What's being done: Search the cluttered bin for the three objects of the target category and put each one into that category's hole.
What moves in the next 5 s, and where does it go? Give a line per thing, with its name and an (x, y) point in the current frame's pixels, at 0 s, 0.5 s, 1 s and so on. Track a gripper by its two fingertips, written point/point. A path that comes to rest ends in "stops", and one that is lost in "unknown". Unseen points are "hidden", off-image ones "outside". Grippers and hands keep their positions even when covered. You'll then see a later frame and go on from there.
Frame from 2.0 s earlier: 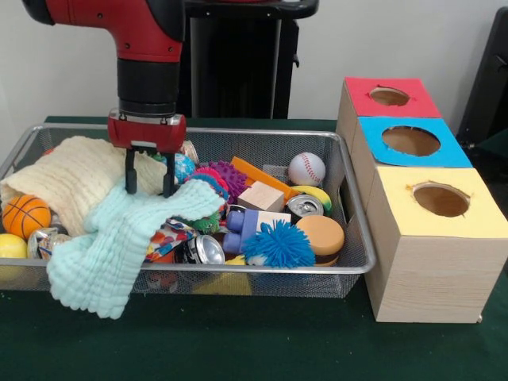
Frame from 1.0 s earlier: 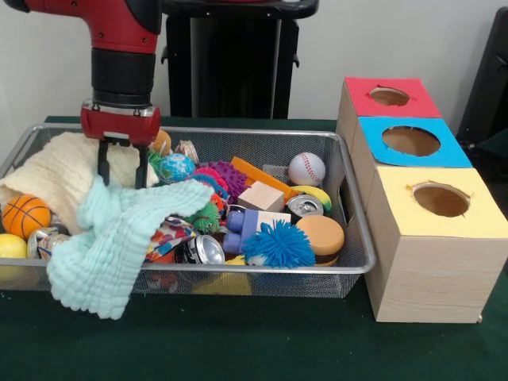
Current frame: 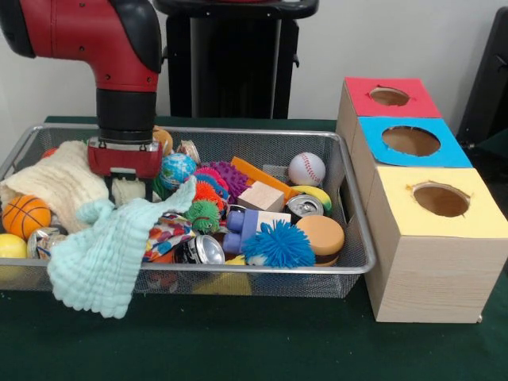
cream cloth: (70, 187) (68, 188) (69, 185) (72, 182) (72, 181) (75, 181) (74, 183) (70, 181) (66, 182) (62, 183) (59, 183)
gripper: (137, 221)/(110, 220) (135, 224)/(108, 223) (132, 213)/(105, 212) (136, 192)/(109, 190) (134, 175)/(107, 173) (148, 176)/(121, 173) (144, 184)/(117, 182) (130, 180)/(103, 177) (118, 184)/(91, 180) (112, 192)/(95, 190) (89, 188)/(89, 188)

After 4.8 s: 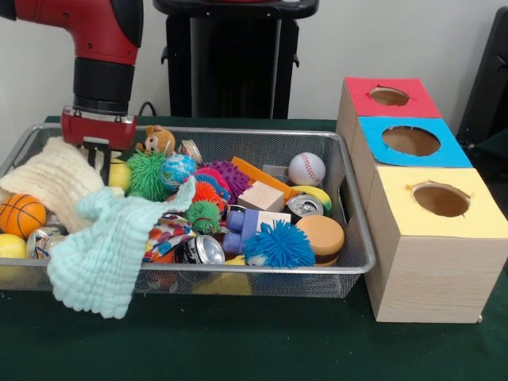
cream cloth: (59, 183) (59, 183) (63, 178) (71, 169) (90, 150) (108, 136) (136, 116) (167, 95) (179, 106) (176, 132) (170, 132)
gripper: (92, 190)/(92, 190) (92, 187)/(92, 187) (100, 174)/(100, 174) (105, 142)/(105, 142) (128, 110)/(128, 110) (149, 90)/(149, 90) (157, 78)/(157, 78) (187, 43)/(187, 43) (197, 45)/(192, 44) (205, 57)/(178, 53) (212, 66)/(185, 62)

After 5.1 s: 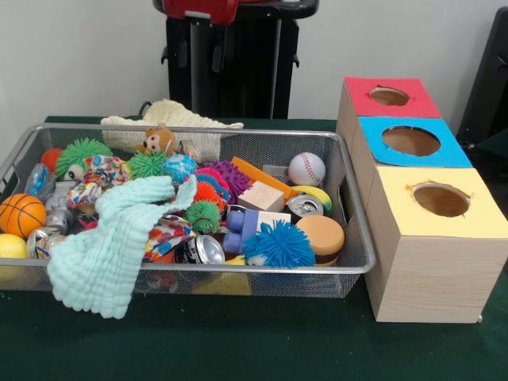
gripper: (209, 69)/(182, 66) (180, 90)/(152, 86) (148, 105)/(120, 101) (129, 113)/(101, 109) (107, 128)/(78, 124) (87, 140)/(59, 136) (69, 152)/(40, 148) (53, 168)/(24, 165) (53, 184)/(24, 183) (52, 190)/(23, 189) (49, 187)/(33, 186)

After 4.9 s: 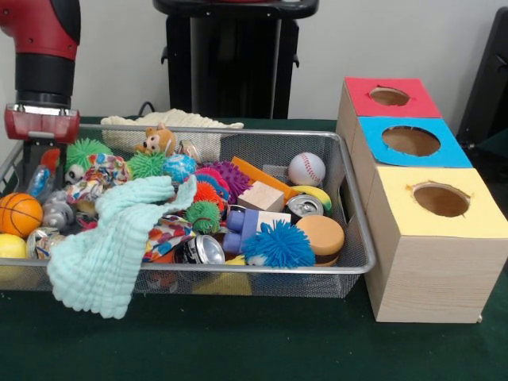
crushed plastic bottle with blue label: (40, 186) (40, 188) (44, 178) (73, 160) (113, 142) (157, 129) (224, 127) (280, 124) (311, 114) (341, 105) (362, 104)
gripper: (51, 187)/(29, 186) (44, 186)/(35, 185) (45, 176)/(35, 176) (73, 152)/(63, 151) (113, 137)/(102, 136) (154, 121)/(143, 120) (220, 120)/(210, 119) (284, 117)/(274, 116) (315, 107)/(305, 106) (346, 97)/(336, 95) (368, 98)/(358, 97)

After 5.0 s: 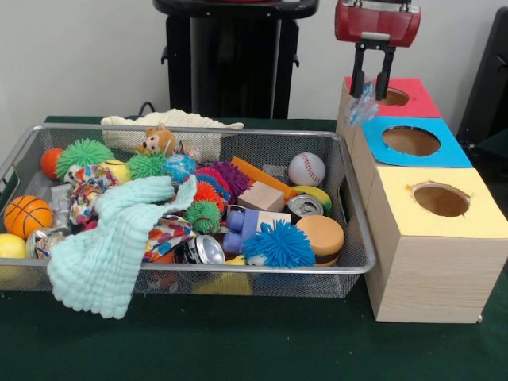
crushed plastic bottle with blue label: (362, 104) (370, 107) (387, 114) (399, 121) (405, 125) (407, 125) hidden hidden hidden hidden hidden
gripper: (369, 98)/(359, 97) (374, 101)/(364, 100) (394, 107)/(384, 105) (411, 114)/(400, 112) (410, 120)/(400, 118) (417, 124)/(386, 117) (415, 124)/(385, 117) (361, 117)/(331, 108) (258, 118)/(229, 107) (240, 131)/(210, 120) (229, 154)/(197, 144)

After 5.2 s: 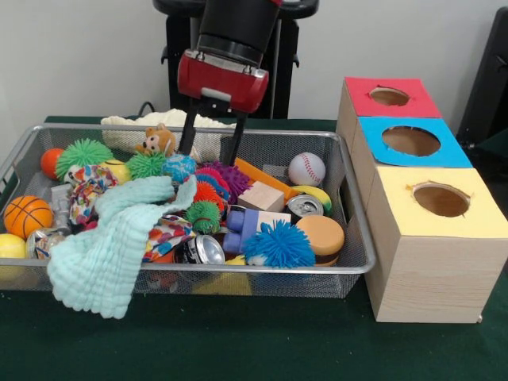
mint green cloth: (114, 244) (114, 244) (114, 244) (115, 244) (114, 246) (111, 250) (104, 255) (103, 251) (106, 240) (112, 220) (119, 204)
gripper: (214, 164)/(182, 155) (180, 179)/(149, 170) (162, 195)/(132, 187) (171, 216)/(141, 210) (162, 229)/(132, 223) (157, 247)/(126, 241) (136, 250)/(132, 250) (133, 246)/(133, 246) (131, 204)/(131, 204) (121, 166)/(121, 166) (141, 146)/(141, 146)

